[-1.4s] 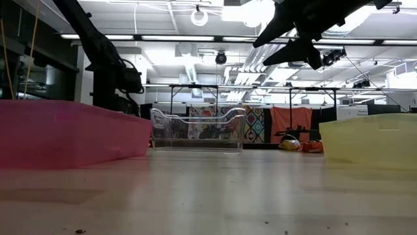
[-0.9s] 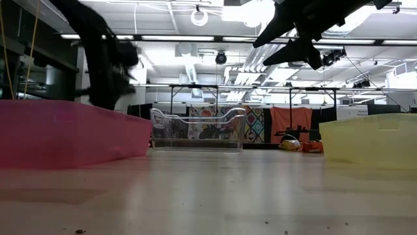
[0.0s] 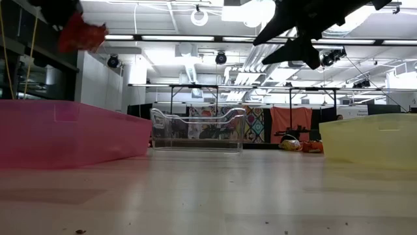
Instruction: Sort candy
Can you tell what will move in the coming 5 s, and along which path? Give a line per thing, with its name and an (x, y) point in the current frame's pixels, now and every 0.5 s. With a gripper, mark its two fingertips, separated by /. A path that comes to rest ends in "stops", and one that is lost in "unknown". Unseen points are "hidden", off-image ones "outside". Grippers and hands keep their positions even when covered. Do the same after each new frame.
red candy packet: (81, 35) hidden hidden hidden hidden hidden hidden (89, 34) (86, 81) hidden hidden
robot's left gripper: (85, 36)/(85, 36) (58, 67)/(57, 65) (42, 60)/(28, 38) outside outside outside outside (71, 13)/(71, 13) (92, 74)/(92, 72) (117, 39)/(119, 23) outside
robot's right gripper: (253, 46)/(262, 63) (246, 24)/(252, 46) (246, 22)/(252, 45) (246, 23)/(252, 45) (246, 30)/(252, 49) (246, 33)/(252, 52) (246, 34)/(252, 53) (244, 28)/(250, 48) (241, 7)/(245, 31) outside/(246, 9) outside/(320, 13)

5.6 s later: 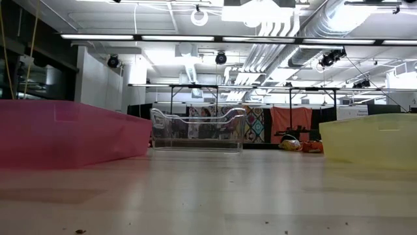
yellow candy packet: hidden hidden hidden hidden hidden hidden (222, 56) (224, 89) (225, 123) (225, 145) (225, 145)
robot's right gripper: outside outside outside outside outside (285, 19)/(285, 19) (227, 59)/(227, 59) (224, 88)/(228, 90) (234, 67)/(242, 77) outside/(320, 26) outside

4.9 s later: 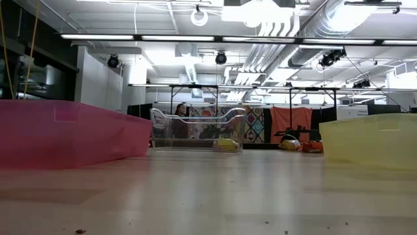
red candy packet: hidden hidden hidden hidden hidden hidden hidden hidden (180, 51) (120, 58) hidden
robot's right gripper: outside outside outside (183, 33)/(183, 33) (370, 26)/(362, 37) outside outside outside (247, 74)/(247, 74) (118, 58)/(118, 58) (75, 77)/(82, 80)

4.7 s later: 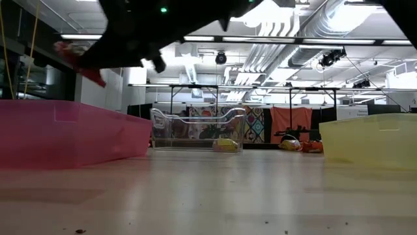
red candy packet: hidden hidden hidden hidden hidden hidden hidden hidden hidden (128, 88) (130, 52)
robot's left gripper: outside outside outside (144, 20)/(152, 8) (90, 98)/(103, 99) (59, 128)/(78, 129) (60, 147)/(78, 143) (66, 150)/(67, 149) (92, 129)/(92, 129) (130, 87)/(130, 87) (127, 52)/(127, 52)
robot's right gripper: (86, 66)/(87, 66) (75, 78)/(91, 85) (158, 87)/(160, 90) (244, 71)/(252, 84) (242, 63)/(251, 76) (242, 70)/(247, 80) (239, 71)/(246, 82) (233, 66)/(242, 78) (230, 63)/(240, 76) stops

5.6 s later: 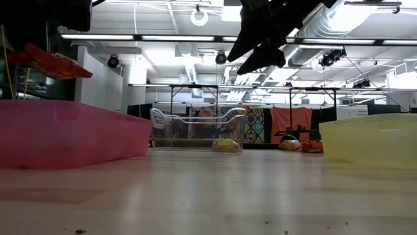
red candy packet: hidden hidden hidden hidden hidden hidden hidden (87, 50) (65, 68) hidden hidden
robot's left gripper: (46, 65)/(46, 65) (38, 69)/(36, 53) (133, 33)/(140, 23) (100, 103)/(112, 106) (105, 134)/(117, 137) (111, 143)/(114, 144) (130, 98)/(130, 98) (98, 53)/(98, 53) (54, 74)/(55, 73) (62, 78)/(61, 71) (135, 62)/(138, 50)
robot's right gripper: (229, 63)/(238, 75) (228, 62)/(238, 75) (220, 38)/(228, 52) (222, 42)/(230, 56) (222, 42)/(231, 56) (222, 43)/(232, 57) (222, 43)/(232, 57) (222, 44)/(232, 57) (222, 43)/(231, 56) (231, 22)/(237, 44) outside

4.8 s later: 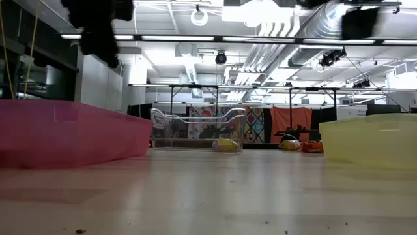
red candy packet: hidden hidden hidden hidden hidden hidden (184, 8) (58, 23) hidden hidden hidden
robot's left gripper: (118, 66)/(120, 53) (135, 64)/(138, 51) (134, 64)/(139, 51) (135, 63)/(141, 49) (132, 49)/(136, 31) (141, 15)/outside (142, 15)/outside (145, 10)/outside (145, 13)/outside (143, 20)/(148, 6) (131, 48)/(139, 40)
robot's right gripper: (369, 3)/(365, 38) outside outside outside outside outside (181, 6)/(181, 6) (62, 22)/(62, 22) (74, 55)/(88, 64) (212, 94)/(200, 106) (245, 59)/(253, 68)

